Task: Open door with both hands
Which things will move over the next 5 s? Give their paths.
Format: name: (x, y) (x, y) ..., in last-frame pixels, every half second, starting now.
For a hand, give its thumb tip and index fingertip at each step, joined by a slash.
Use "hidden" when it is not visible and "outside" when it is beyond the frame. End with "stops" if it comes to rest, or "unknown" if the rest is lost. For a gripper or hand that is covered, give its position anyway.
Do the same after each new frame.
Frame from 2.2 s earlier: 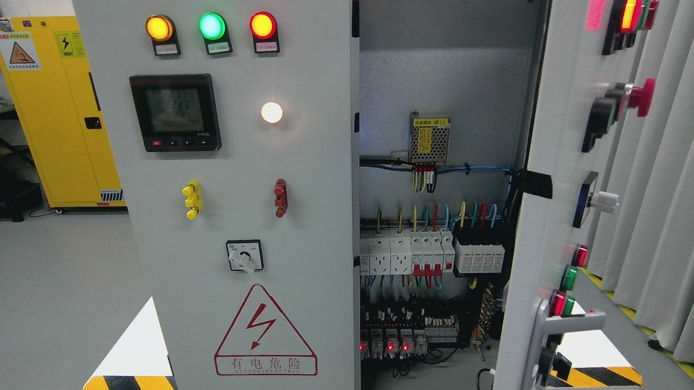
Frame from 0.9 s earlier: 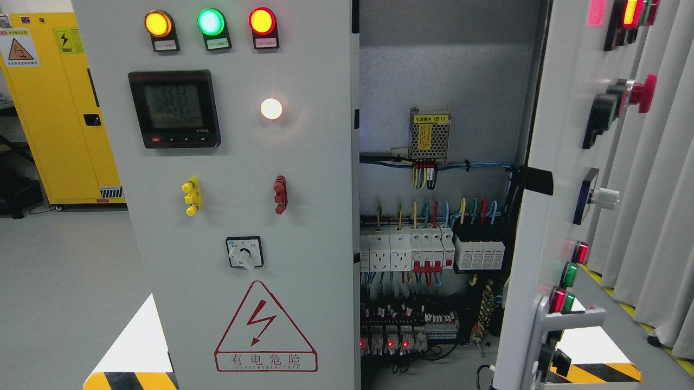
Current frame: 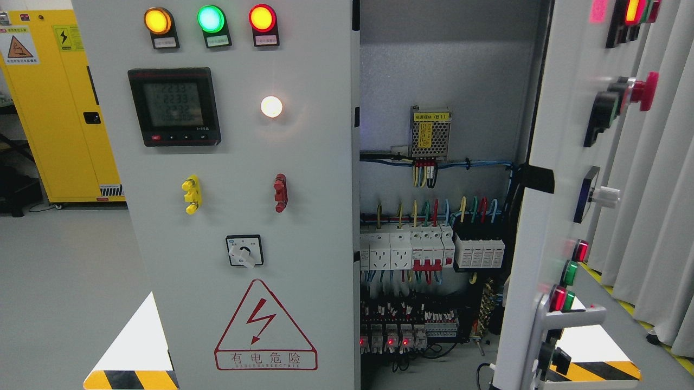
grey cabinet door with handle and buttons: (566, 195) (566, 195) (566, 195) (566, 195) (566, 195) (566, 195) (566, 195) (600, 197) (623, 201) (630, 204) (633, 207)
left robot hand: outside outside (210, 258)/(319, 287) (259, 184)/(369, 224) (325, 147)/(427, 194) (392, 124)/(489, 177) (453, 114)/(543, 171) (501, 113)/(596, 174) (542, 114)/(639, 177) (576, 117)/(664, 178) (617, 115)/(679, 177)

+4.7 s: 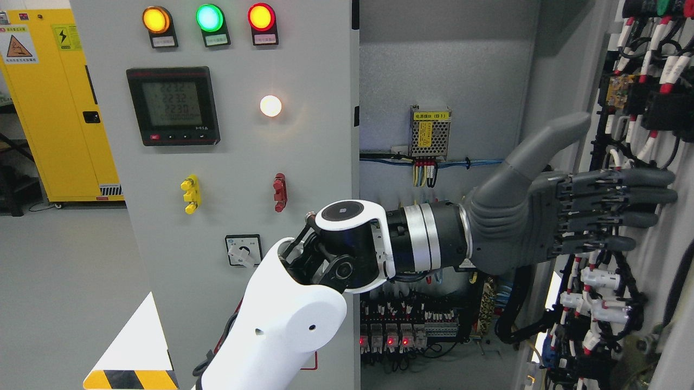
left robot hand: (589, 118)/(673, 178) (637, 113)/(683, 177) (684, 108)/(692, 176) (693, 118)/(693, 186) (693, 131)/(693, 200) (693, 144)/(693, 214) (693, 145)/(693, 215) (649, 131)/(693, 203) (463, 212)/(536, 254) outside outside

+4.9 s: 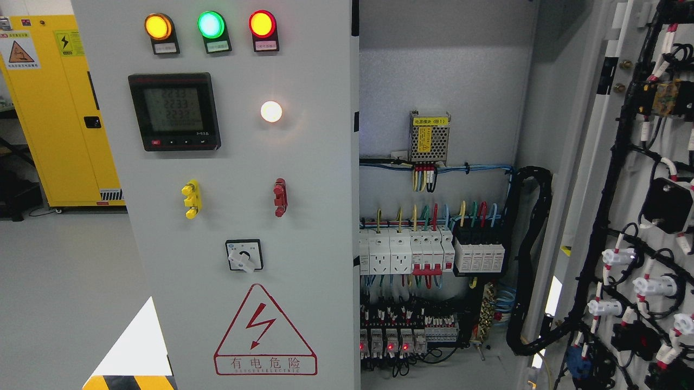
right robot hand: outside outside outside outside outside outside outside (422, 355)/(407, 304) (407, 284)/(396, 245) (394, 226)/(387, 200) (387, 194)/(380, 180)

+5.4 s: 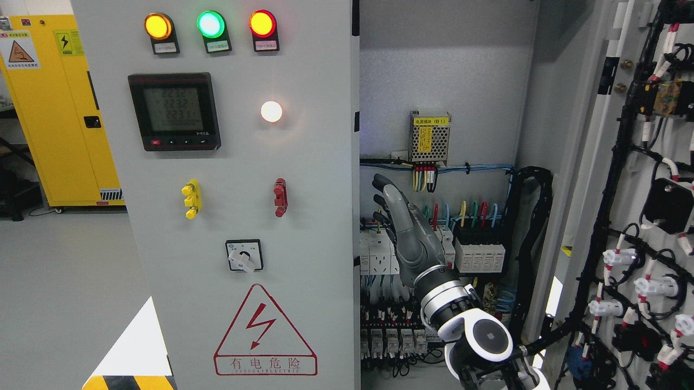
grey cabinet door with meter and warning sign: (231, 195) (231, 195) (231, 195) (231, 195) (226, 195) (164, 196) (96, 201) (74, 211) (66, 215) stops
right robot hand: (387, 186)/(375, 177) (393, 184)/(370, 177) (391, 182)/(360, 179) (384, 181)/(347, 179) (383, 180)/(341, 180) (386, 198)/(335, 199) (366, 246)/(308, 247) (303, 325)/(249, 325) outside outside outside

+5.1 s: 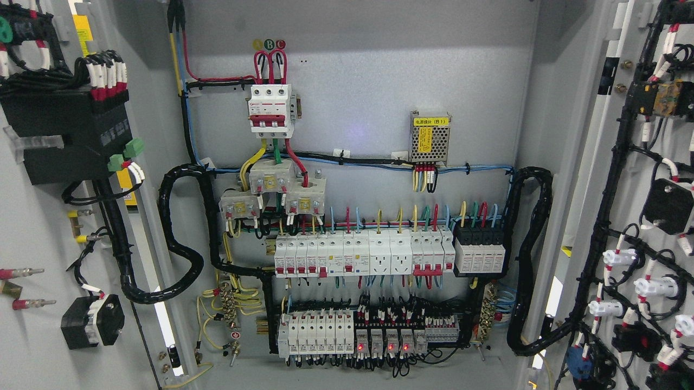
right robot hand: outside outside (337, 376)/(309, 389) outside outside outside (580, 381)/(575, 389) (595, 365)/(588, 377) (620, 352)/(612, 367) (643, 350)/(635, 364) (662, 353)/(653, 365)

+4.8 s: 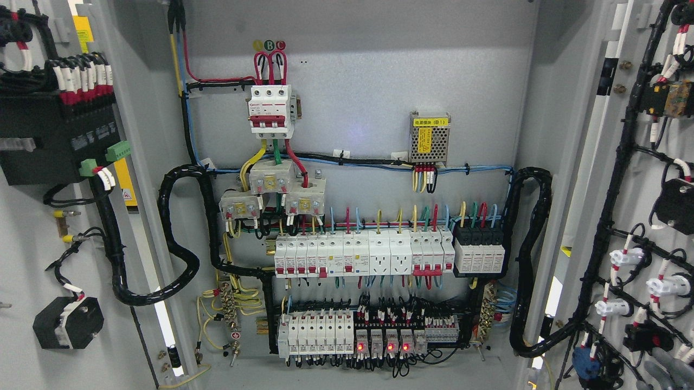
left robot hand: outside outside outside outside outside outside outside (0, 381)/(11, 369) (22, 389)/(57, 382) outside outside
right robot hand: (654, 351)/(645, 363) (674, 355)/(665, 369) outside outside outside outside outside outside outside outside outside

